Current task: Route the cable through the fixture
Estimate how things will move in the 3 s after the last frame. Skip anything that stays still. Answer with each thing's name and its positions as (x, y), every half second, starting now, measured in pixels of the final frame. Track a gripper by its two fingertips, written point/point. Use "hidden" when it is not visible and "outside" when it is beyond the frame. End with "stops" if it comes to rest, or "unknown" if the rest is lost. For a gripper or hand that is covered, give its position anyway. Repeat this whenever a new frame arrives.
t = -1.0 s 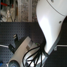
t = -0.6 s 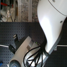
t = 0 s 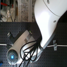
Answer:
white cable: (33, 48) (33, 48) (33, 48) (33, 48) (33, 49) stops
robot's right gripper: (23, 27)/(23, 27) (20, 25)/(20, 25) (18, 25)/(18, 25) (16, 26)/(16, 26) (15, 28)/(15, 27) (14, 27)/(14, 27) (15, 27)/(15, 27)

